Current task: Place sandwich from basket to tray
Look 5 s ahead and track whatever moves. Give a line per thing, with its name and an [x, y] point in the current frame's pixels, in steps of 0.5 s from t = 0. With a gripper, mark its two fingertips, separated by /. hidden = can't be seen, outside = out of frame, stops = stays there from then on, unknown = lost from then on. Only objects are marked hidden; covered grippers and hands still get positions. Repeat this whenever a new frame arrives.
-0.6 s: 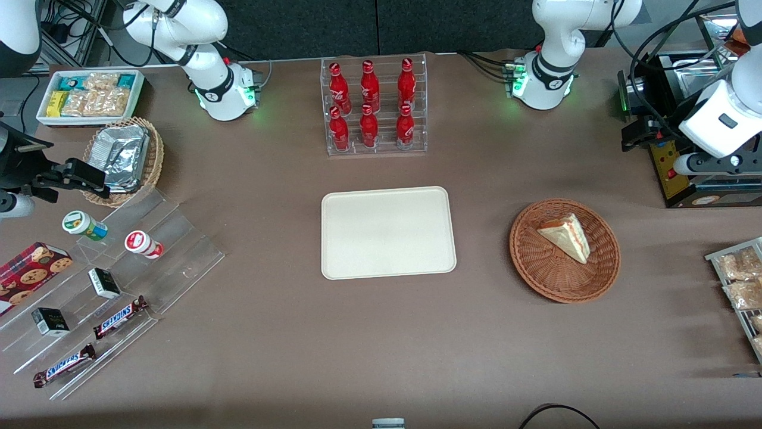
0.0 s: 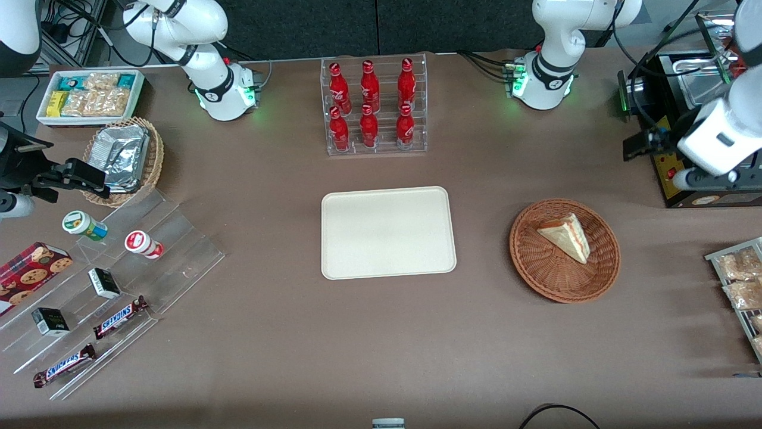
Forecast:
triangular sandwich: [567, 236] [567, 236] [567, 236] [567, 236] [567, 236] [567, 236] [568, 235] [531, 229] [454, 227] [406, 225] [386, 222]
gripper: [627, 156]/[675, 154] [612, 204]/[653, 194] [587, 233]/[612, 211] [574, 237]/[594, 214] [564, 238]/[582, 215] [561, 236]/[574, 219] [566, 229]/[571, 223] [532, 215]/[539, 210] [442, 205]/[450, 202] [394, 209]/[399, 208] [384, 209]/[389, 209]

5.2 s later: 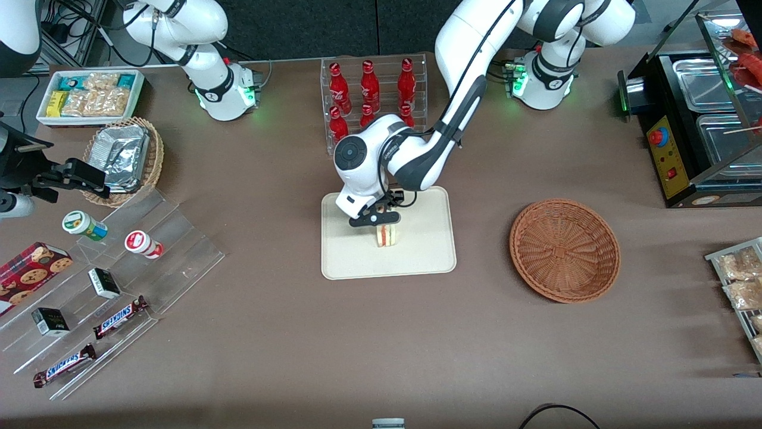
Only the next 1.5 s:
gripper: [383, 210]/[389, 209] [372, 214]/[400, 209] [430, 194]/[469, 180] [525, 168]/[571, 156]

